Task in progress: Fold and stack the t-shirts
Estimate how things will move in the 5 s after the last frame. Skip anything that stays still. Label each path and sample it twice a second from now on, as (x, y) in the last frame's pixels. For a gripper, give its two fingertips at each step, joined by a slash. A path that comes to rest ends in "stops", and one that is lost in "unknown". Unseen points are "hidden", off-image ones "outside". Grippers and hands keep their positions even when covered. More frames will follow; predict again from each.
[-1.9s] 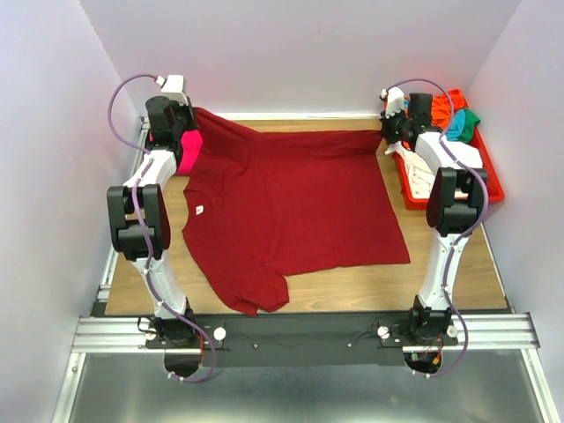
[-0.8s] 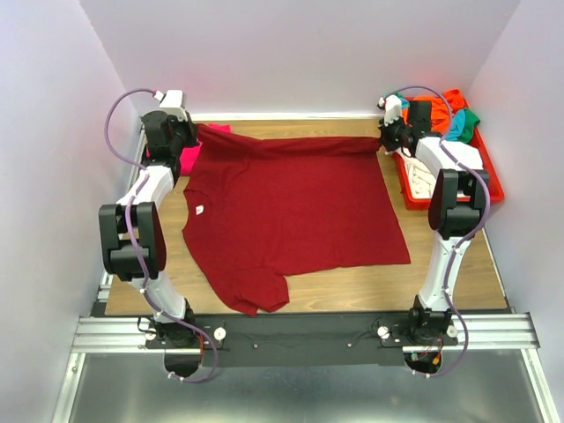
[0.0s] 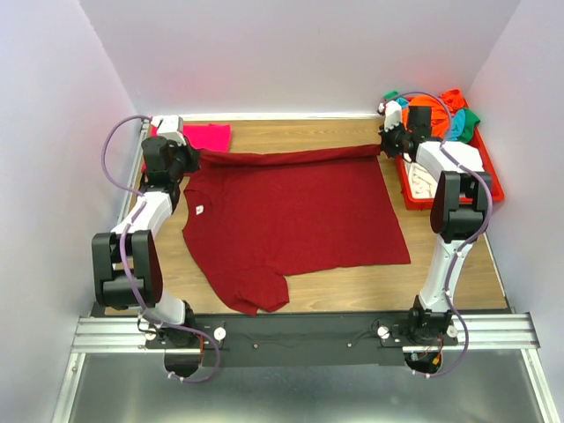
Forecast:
robot's left gripper: (198, 151)/(198, 151) (197, 162)/(197, 162) (199, 167)/(199, 167) (193, 176)/(207, 173) (192, 161)/(210, 160) (222, 177)/(237, 180) (232, 188)/(237, 189) (244, 201)/(255, 206) (227, 164)/(245, 170) (228, 189)/(241, 193) (240, 202)/(242, 203)
robot's right gripper: (380, 147)/(380, 147) (381, 149)/(381, 149) (381, 155)/(381, 155) (377, 161)/(389, 152) (373, 160)/(386, 149) (356, 188)/(365, 177) (354, 198)/(362, 188) (354, 200)/(362, 191) stops

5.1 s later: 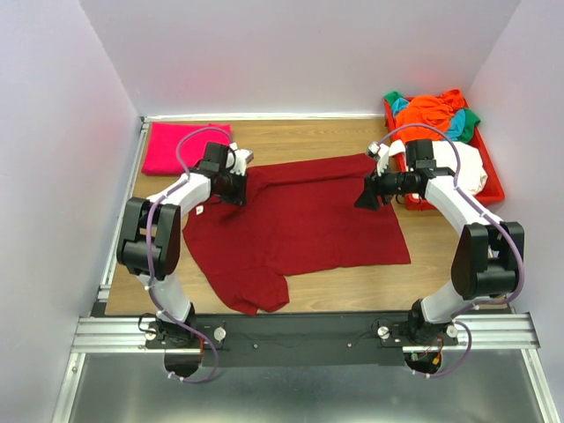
robot's left gripper: (244, 202)/(247, 203) (238, 198)/(253, 203) (229, 180)/(242, 181) (236, 189)/(243, 190) (245, 193)/(245, 193) (261, 208)/(263, 209) (241, 170)/(251, 174) (213, 182)/(236, 189) (188, 188)/(204, 184) (219, 187)/(237, 188) (165, 170)/(193, 167)
robot's right gripper: (354, 204)/(362, 195) (355, 204)/(362, 195) (355, 206)/(363, 196) (355, 206)/(363, 196) (355, 206)/(363, 196) (356, 206)/(364, 197) (360, 206)/(368, 196) (370, 179)/(374, 172) (352, 237)/(352, 225) (331, 283)/(323, 267) (273, 336)/(259, 322)

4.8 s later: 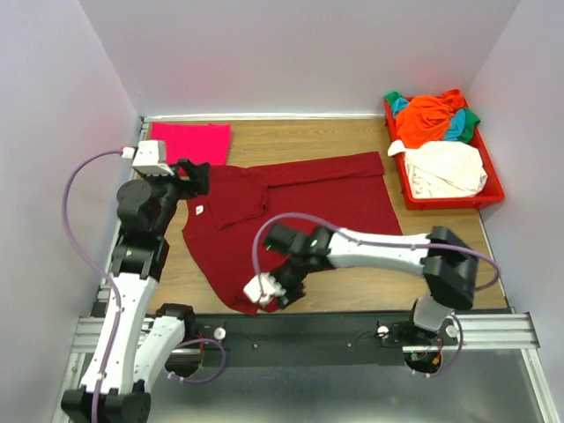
dark red t-shirt: (285, 222) (285, 222) (285, 222) (287, 221) (288, 219) (292, 216) stops
robot's left gripper: (181, 163)/(208, 162) (154, 177)/(184, 173) (157, 180)/(186, 177) (164, 181)/(192, 178) (170, 180)/(197, 179) (181, 177)/(208, 179) (222, 178)/(238, 181) (256, 252)/(269, 248) (253, 260)/(261, 250) (247, 267)/(254, 257) (248, 257)/(249, 256)
robot's right gripper: (282, 309)/(270, 295) (270, 325)/(259, 310) (273, 311)/(263, 296) (274, 299)/(268, 288) (266, 284)/(266, 284) (278, 246)/(279, 232) (296, 233)/(295, 218) (337, 227)/(341, 213) (346, 225)/(351, 212) stops

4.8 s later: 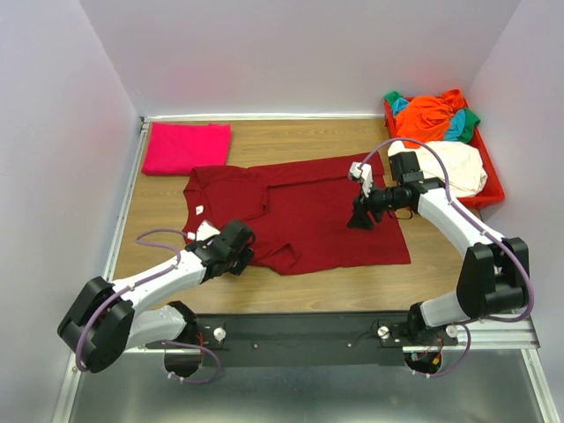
dark red t-shirt: (293, 214) (294, 214) (295, 213) (295, 214) (295, 215) (295, 215) (294, 214) (292, 211) (289, 207) (290, 204) (291, 201)
robot's left gripper: (247, 262)/(251, 255) (248, 255)/(248, 255) (249, 242)/(249, 242) (250, 240)/(250, 240) (246, 256)/(246, 256) (250, 253)/(250, 253) (252, 250)/(252, 250) (253, 233)/(253, 233) (240, 211)/(240, 211) (232, 196)/(232, 196) (225, 185)/(225, 185)
robot's right gripper: (347, 225)/(352, 212) (348, 224)/(353, 212) (373, 249)/(375, 231) (389, 266)/(387, 247) (395, 272)/(393, 255) (400, 270)/(398, 259) (398, 258)/(398, 258) (397, 241)/(397, 241) (393, 224)/(393, 224) (388, 212)/(388, 212) (387, 201)/(387, 201)

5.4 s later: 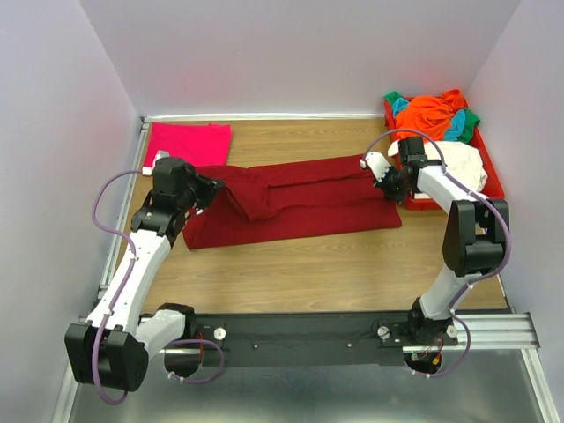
robot's left gripper: (222, 182)/(222, 182) (221, 181)/(221, 181) (221, 180)/(221, 180) (226, 171)/(226, 171) (230, 166)/(230, 166) (227, 170)/(230, 166) (204, 150)/(214, 146) (174, 172)/(196, 171) (162, 177)/(187, 174) stops
robot's right gripper: (387, 198)/(387, 198) (386, 193)/(386, 193) (383, 195)/(387, 189) (381, 187)/(391, 176) (379, 195)/(389, 183) (372, 200)/(382, 187) (290, 226)/(289, 204) (252, 224)/(252, 206) (251, 215)/(251, 209) (254, 200)/(254, 200) (274, 191)/(290, 170)

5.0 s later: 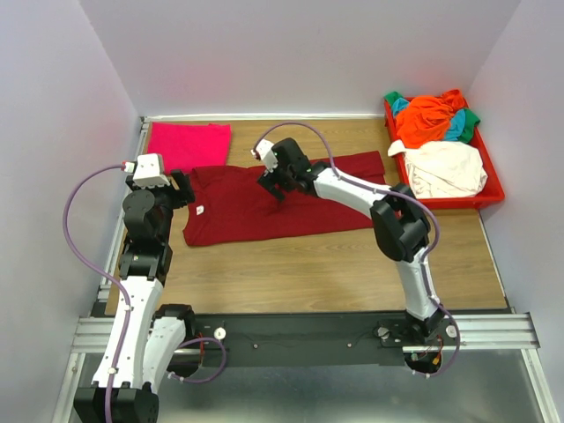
dark red t-shirt: (290, 199) (290, 199) (290, 199) (290, 199) (291, 201) (293, 204) (294, 227) (294, 236) stops
robot's left gripper: (160, 177)/(186, 173) (175, 177)/(200, 176) (206, 207)/(223, 201) (211, 221)/(225, 212) (212, 224)/(225, 214) (194, 199)/(210, 191) (192, 194)/(209, 187) (194, 187)/(213, 185) (192, 183)/(213, 186) stops
robot's right gripper: (274, 191)/(290, 170) (307, 206)/(313, 179) (345, 244)/(345, 220) (351, 240)/(352, 223) (352, 230)/(352, 228) (355, 240)/(355, 240) (342, 277)/(342, 277) (320, 268)/(316, 252) (284, 192)/(292, 182) (279, 192)/(287, 187) (292, 188)/(292, 188)

